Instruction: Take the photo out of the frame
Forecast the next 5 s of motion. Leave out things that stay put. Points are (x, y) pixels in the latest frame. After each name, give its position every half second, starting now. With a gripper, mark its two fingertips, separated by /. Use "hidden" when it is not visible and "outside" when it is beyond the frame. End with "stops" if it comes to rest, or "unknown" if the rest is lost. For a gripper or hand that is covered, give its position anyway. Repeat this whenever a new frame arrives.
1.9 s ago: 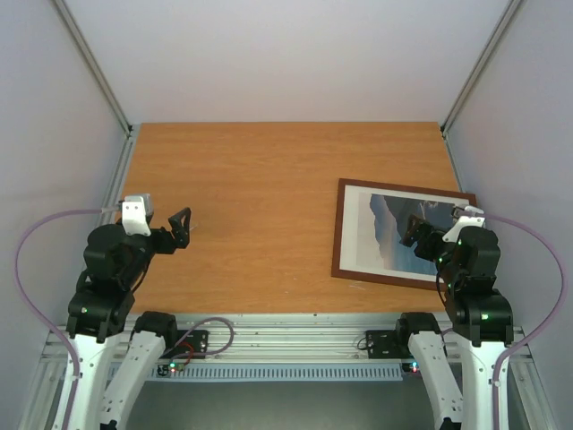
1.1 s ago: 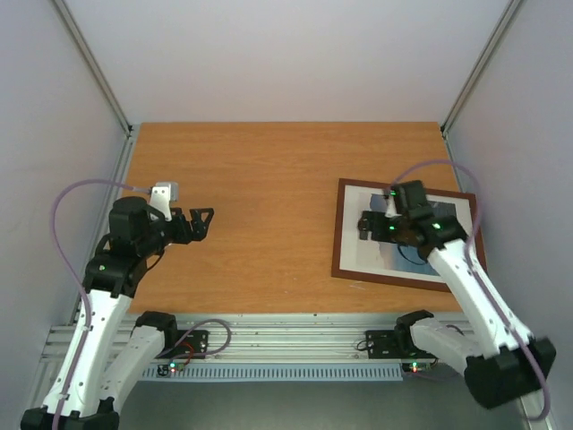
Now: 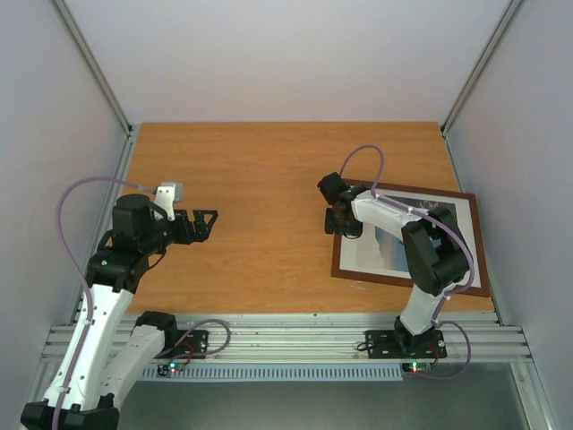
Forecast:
wooden picture frame with photo: (409, 235) (409, 235) (377, 225) (339, 211) (317, 217) (314, 221) (316, 225) (319, 226) (319, 226) (316, 222) (299, 216)
robot's left gripper: (187, 208)/(216, 211) (187, 209)/(217, 212) (195, 223)/(221, 218) (196, 244)/(218, 230) (203, 253)/(221, 236) (214, 260)/(228, 240) (210, 255)/(229, 238) (219, 253)/(245, 244) (230, 252)/(257, 248) (236, 252)/(261, 248) (221, 257)/(249, 254)
robot's right gripper: (333, 231)/(348, 227) (335, 229)/(340, 228) (307, 223)/(312, 221) (275, 236)/(279, 232) (275, 265)/(276, 260) (277, 276)/(278, 270) (292, 287)/(294, 277) (323, 262)/(337, 250) (355, 261)/(372, 258) (351, 261)/(360, 261) (342, 244)/(348, 242)

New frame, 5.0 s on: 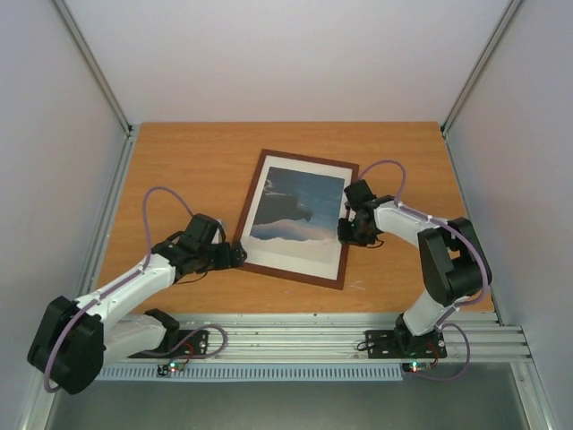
wooden picture frame with photo: (298, 216) (287, 218) (288, 219) (289, 219) (289, 219) (289, 220) (287, 221) (286, 223) (288, 222) (296, 212) (298, 193)
robot's left gripper: (219, 258)/(248, 254) (220, 259)/(245, 257) (229, 253)/(242, 253) (233, 250)/(242, 250) (234, 247)/(242, 248) (233, 246)/(239, 247) (227, 242)/(233, 243) (227, 243)/(233, 244) (231, 239)/(232, 239) (222, 231)/(223, 231) (197, 214)/(207, 212)
robot's right gripper: (341, 242)/(347, 241) (336, 233)/(341, 230) (337, 233)/(342, 230) (327, 232)/(342, 222) (303, 262)/(320, 235) (287, 287)/(292, 256) (274, 303)/(271, 274) (269, 289)/(265, 265) (278, 279)/(275, 262) (283, 268)/(282, 261) (291, 236)/(291, 230)

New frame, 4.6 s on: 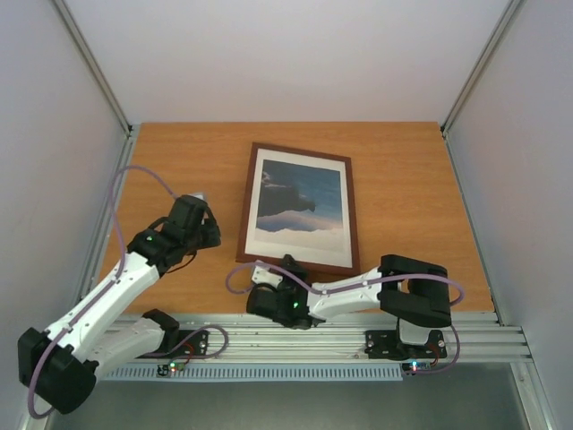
wooden picture frame with photo: (299, 208) (298, 188) (294, 169) (279, 154) (290, 155) (301, 164) (298, 178) (295, 192) (296, 202) stops
robot's left gripper: (213, 226)/(216, 226) (190, 208)/(203, 206) (161, 207)/(180, 206) (150, 210)/(173, 208) (145, 210)/(177, 207) (142, 211)/(181, 208) (143, 211)/(183, 208) (145, 211)/(185, 208) (146, 210)/(186, 208) (149, 210)/(188, 208) (162, 211)/(199, 206)
robot's right gripper: (287, 262)/(286, 255) (288, 231)/(289, 224) (272, 208)/(274, 202) (261, 186)/(266, 180) (291, 185)/(298, 182) (310, 210)/(316, 209) (308, 225)/(313, 225) (308, 239)/(316, 242) (306, 251)/(319, 257) (308, 253)/(332, 266) (323, 245)/(354, 250)

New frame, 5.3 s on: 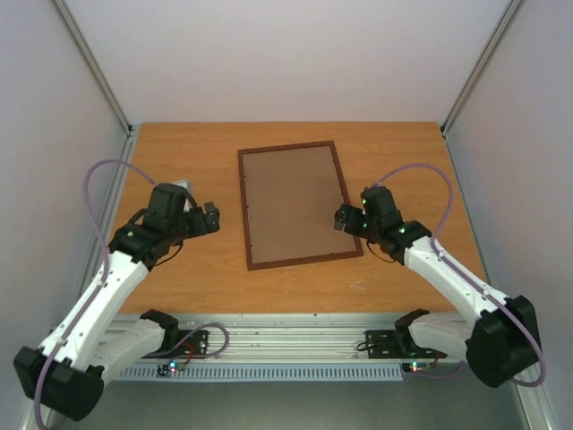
wooden picture frame with photo: (296, 203) (296, 203) (296, 203) (295, 212) (293, 225) (292, 233) stops
robot's left gripper: (184, 217)/(218, 210) (212, 222)/(241, 216) (228, 222)/(255, 217) (243, 225)/(263, 223) (240, 251)/(258, 251) (224, 249)/(250, 248) (179, 231)/(210, 221) (160, 228)/(188, 212) (164, 234)/(190, 218) (173, 245)/(199, 228) (178, 249)/(200, 238)
robot's right gripper: (335, 221)/(365, 217) (335, 209)/(357, 205) (335, 214)/(351, 210) (336, 218)/(348, 215) (336, 247)/(348, 242) (334, 252)/(350, 246) (333, 244)/(354, 235) stops

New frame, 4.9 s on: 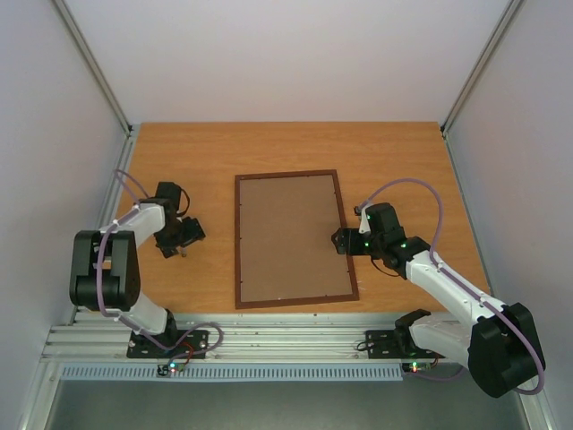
small clear-handled screwdriver: (181, 239) (183, 238) (190, 236) (204, 231) (223, 228) (244, 224) (256, 222) (259, 222) (262, 226) (268, 236) (273, 247)
robot's left gripper: (179, 249)/(202, 237) (181, 242)/(193, 237) (193, 238)/(196, 237) (204, 233)/(207, 231) (228, 232)/(229, 230) (247, 223)/(248, 223) (261, 225)/(263, 225) (264, 225)/(265, 225) (263, 225)/(264, 225) (243, 222)/(250, 222) (215, 244)/(227, 240)
robot's right gripper: (332, 243)/(355, 233) (333, 243)/(355, 233) (332, 245)/(355, 234) (311, 250)/(332, 235) (280, 260)/(297, 239) (267, 257)/(280, 237) (264, 248)/(271, 235) (262, 242)/(265, 236) (262, 241)/(264, 237) (274, 249)/(275, 244) (289, 260)/(289, 256)

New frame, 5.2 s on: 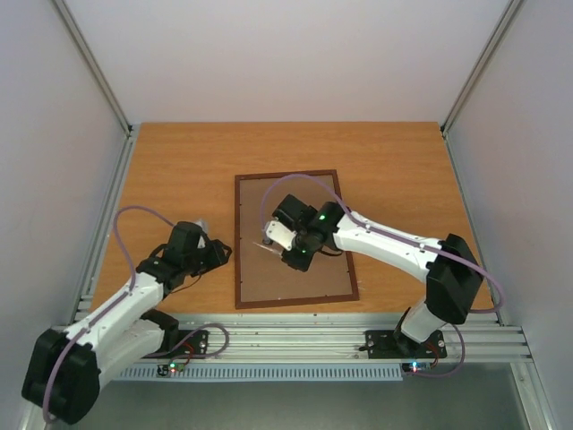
wooden picture frame with photo: (292, 236) (292, 236) (296, 235) (299, 233) (302, 233) (307, 237) (307, 245) stops
small clear-handled screwdriver: (273, 251) (266, 277) (267, 278) (269, 280) (269, 280) (267, 278) (257, 273) hidden hidden hidden (284, 260)
robot's left gripper: (219, 253)/(231, 248) (234, 260)/(240, 257) (241, 257)/(245, 255) (245, 256)/(248, 254) (247, 255)/(250, 253) (249, 253)/(251, 252) (246, 253)/(248, 252) (243, 253)/(245, 252) (242, 259)/(245, 258) (232, 261)/(240, 259) (232, 267)/(248, 266)
robot's right gripper: (288, 263)/(288, 258) (284, 284)/(283, 280) (285, 283)/(283, 279) (289, 282)/(287, 278) (289, 279)/(287, 275) (286, 277)/(284, 273) (271, 273)/(270, 269) (257, 269)/(256, 264) (251, 267)/(250, 263) (266, 263)/(265, 259) (285, 262)/(286, 257)

